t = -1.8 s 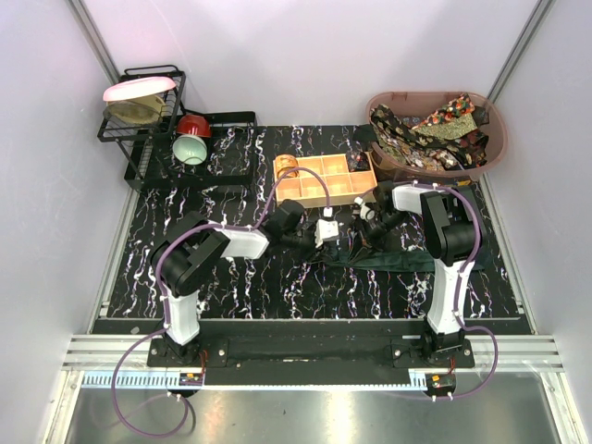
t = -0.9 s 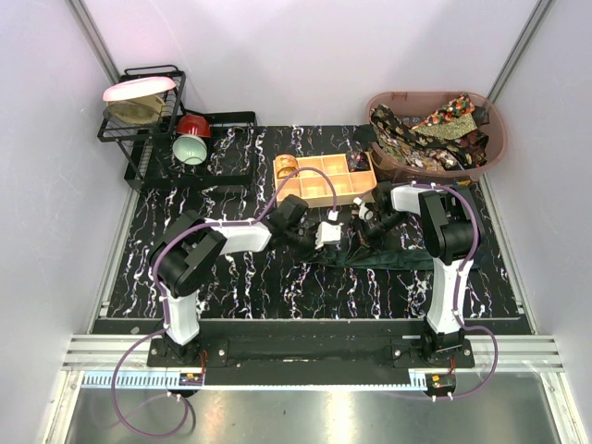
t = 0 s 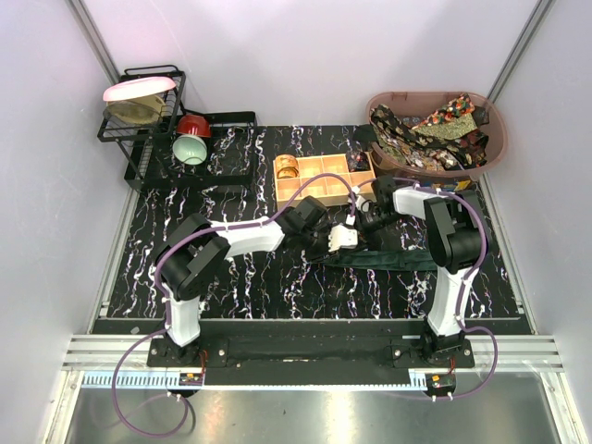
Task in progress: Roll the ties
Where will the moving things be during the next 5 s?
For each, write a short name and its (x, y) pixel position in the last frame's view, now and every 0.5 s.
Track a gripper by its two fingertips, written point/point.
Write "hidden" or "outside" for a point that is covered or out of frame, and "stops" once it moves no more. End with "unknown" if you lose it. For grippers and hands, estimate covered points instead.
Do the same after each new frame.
right gripper: (351, 242)/(360, 248) (348, 245)/(356, 250) (344, 250)/(352, 254) (340, 258)/(346, 261) (343, 254)/(351, 257) (349, 242)/(360, 248) (348, 247)/(357, 252) (344, 257)/(350, 260) (342, 261)/(347, 263) (346, 255)/(355, 259) (348, 247)/(357, 252)

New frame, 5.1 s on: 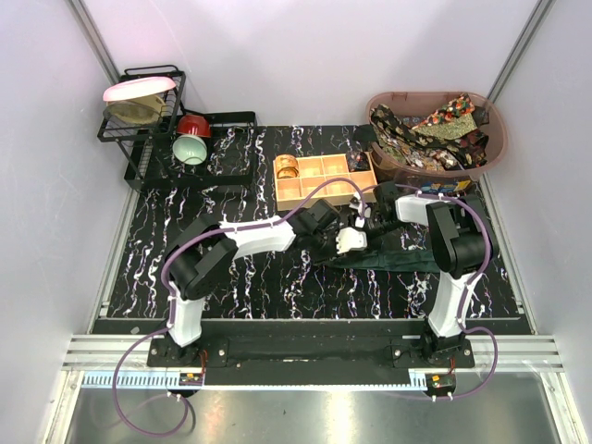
dark green necktie: (397, 261) (395, 259) (395, 259) (396, 260) (396, 259) (395, 258) (393, 257) (393, 256) (392, 254) stops
right gripper: (348, 246)/(357, 251) (345, 255)/(351, 258) (349, 253)/(356, 257) (357, 245)/(367, 251) (354, 246)/(363, 251) (350, 257)/(357, 258) (349, 261)/(354, 262) (353, 255)/(363, 258) (353, 247)/(362, 252) (352, 250)/(359, 254) (349, 258)/(355, 260)

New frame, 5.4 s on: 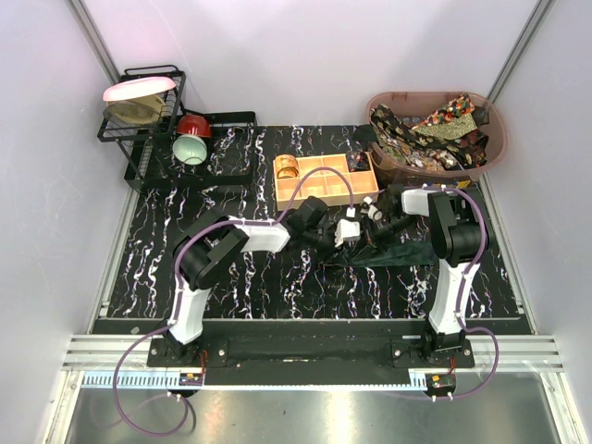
dark green necktie: (388, 253) (383, 260) (382, 262) (381, 260) (381, 258) (380, 255) (380, 253) (380, 253) (378, 254) stops
left gripper: (339, 261)/(348, 250) (336, 263)/(343, 253) (334, 260)/(342, 252) (334, 260)/(342, 252) (334, 259)/(343, 252) (335, 257)/(343, 250) (333, 258)/(345, 249) (327, 264)/(344, 244) (330, 264)/(343, 242) (334, 259)/(343, 247) (335, 258)/(343, 250)
right gripper: (351, 258)/(356, 260) (356, 254)/(363, 257) (355, 254)/(362, 257) (359, 246)/(368, 250) (358, 241)/(369, 246) (353, 241)/(362, 246) (350, 244)/(359, 248) (345, 252)/(351, 255) (346, 256)/(352, 258) (348, 254)/(354, 257) (358, 246)/(368, 251)

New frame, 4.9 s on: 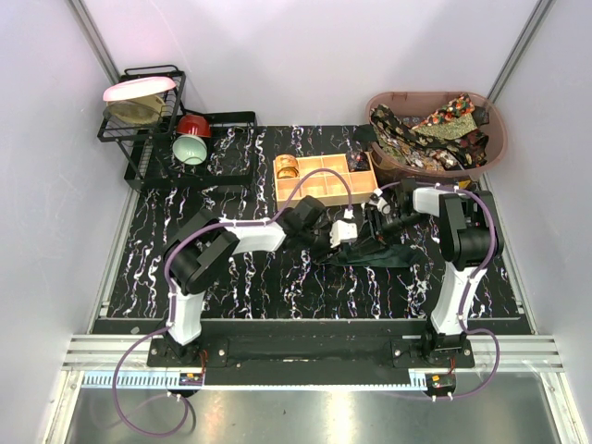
right gripper: (358, 247)/(369, 252) (357, 243)/(365, 249) (352, 252)/(359, 255) (352, 256)/(358, 258) (352, 256)/(358, 258) (357, 248)/(365, 252) (362, 240)/(372, 245) (361, 243)/(370, 247) (359, 241)/(368, 246) (357, 243)/(366, 248) (354, 251)/(361, 254)

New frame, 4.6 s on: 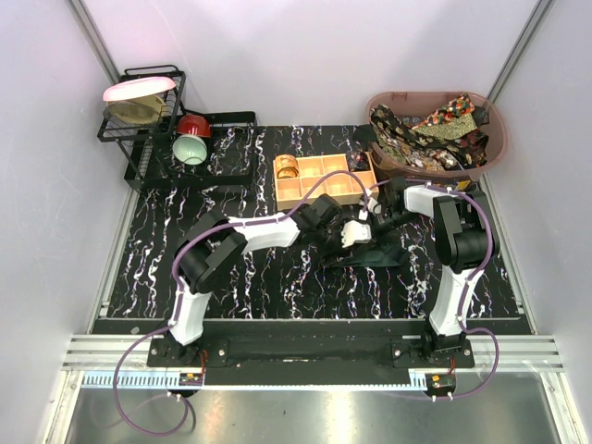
dark green necktie: (374, 255) (372, 257) (371, 257) (369, 254) (367, 252) (364, 252) (364, 252) (364, 251) stops
left gripper: (337, 262)/(352, 249) (333, 264)/(350, 244) (334, 262)/(348, 244) (333, 259)/(346, 244) (333, 255)/(344, 243) (330, 256)/(340, 244) (333, 257)/(342, 247) (336, 256)/(345, 248) (334, 256)/(346, 246) (326, 256)/(343, 240) (319, 258)/(337, 236)
right gripper: (357, 243)/(365, 248) (354, 252)/(361, 255) (352, 253)/(358, 256) (357, 253)/(363, 255) (361, 252)/(366, 254) (358, 252)/(364, 254) (357, 250)/(364, 253) (363, 231)/(374, 237) (356, 237)/(365, 242) (353, 241)/(361, 246) (350, 249)/(356, 252)

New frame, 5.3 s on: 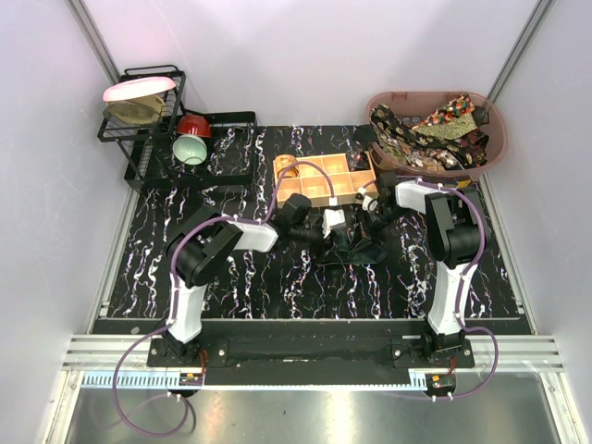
left gripper: (327, 259)/(341, 237) (332, 259)/(345, 243) (338, 258)/(348, 249) (335, 261)/(349, 245) (333, 264)/(351, 242) (335, 261)/(350, 242) (338, 259)/(349, 247) (341, 260)/(350, 251) (336, 260)/(352, 246) (334, 259)/(351, 242) (332, 258)/(350, 240)
right gripper: (350, 249)/(356, 252) (357, 243)/(366, 247) (364, 238)/(375, 243) (360, 246)/(369, 249) (356, 253)/(363, 255) (355, 252)/(362, 254) (358, 248)/(365, 251) (362, 236)/(372, 241) (358, 237)/(368, 242) (357, 245)/(364, 249) (356, 251)/(362, 253)

